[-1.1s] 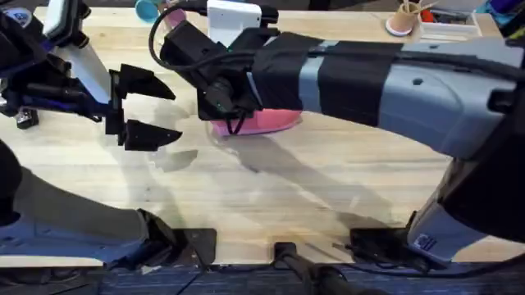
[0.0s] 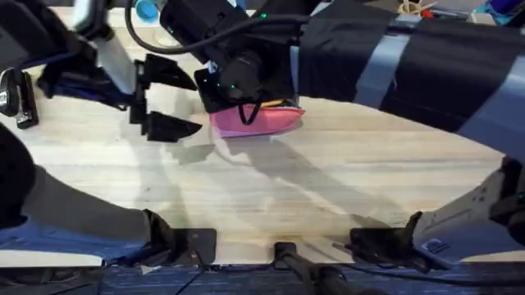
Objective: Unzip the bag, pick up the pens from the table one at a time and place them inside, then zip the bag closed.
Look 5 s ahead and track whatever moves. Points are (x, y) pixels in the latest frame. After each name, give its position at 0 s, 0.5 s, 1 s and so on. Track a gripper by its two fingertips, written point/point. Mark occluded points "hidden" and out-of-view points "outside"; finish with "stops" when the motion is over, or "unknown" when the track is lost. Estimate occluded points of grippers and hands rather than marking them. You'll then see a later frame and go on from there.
robot's left gripper: (200, 88)/(204, 122) (224, 90)/(227, 118) (227, 99)/(229, 107) (228, 103)/(228, 103) (228, 103)/(228, 103) (229, 104)/(229, 104) (229, 104)/(229, 104) (229, 104)/(229, 104) (227, 92)/(230, 117) (226, 91)/(229, 116) (208, 48)/(211, 77)
robot's right gripper: (225, 94)/(225, 94) (229, 89)/(229, 89) (230, 85)/(230, 85) (263, 88)/(263, 88) (310, 73)/(310, 73) (341, 75)/(341, 75) (338, 93)/(338, 93) (325, 63)/(366, 56) (326, 58)/(370, 50) stops

